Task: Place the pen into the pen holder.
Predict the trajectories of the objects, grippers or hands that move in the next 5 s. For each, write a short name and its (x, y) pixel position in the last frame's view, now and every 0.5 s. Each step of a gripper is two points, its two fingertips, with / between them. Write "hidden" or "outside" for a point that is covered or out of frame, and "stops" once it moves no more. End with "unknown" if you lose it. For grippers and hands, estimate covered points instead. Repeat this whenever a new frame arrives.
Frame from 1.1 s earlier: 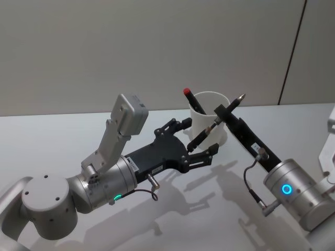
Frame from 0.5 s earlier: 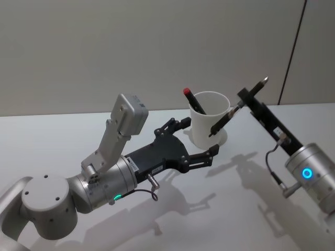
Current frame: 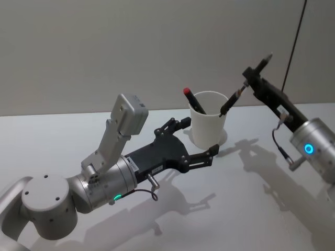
black pen with silver tip: (246, 85) (233, 66) (218, 65) (214, 73) (215, 78) (215, 81) (214, 93) (209, 99) (204, 106) (199, 113) (199, 113)
robot's left gripper: (190, 122)/(216, 149) (190, 122)/(216, 149) (190, 122)/(216, 149) (190, 122)/(216, 149) (190, 122)/(216, 149) (190, 122)/(216, 149) (190, 122)/(216, 149) (190, 122)/(216, 149) (190, 122)/(216, 149) (184, 117)/(211, 142) (165, 103)/(195, 125)
robot's right gripper: (248, 70)/(251, 72) (232, 51)/(235, 52) (215, 52)/(218, 52) (211, 62)/(214, 60) (211, 67)/(215, 65) (209, 68)/(212, 66) (207, 73)/(213, 68) (200, 77)/(218, 65) (208, 72)/(236, 56) (216, 74)/(245, 58) (231, 91)/(262, 77)

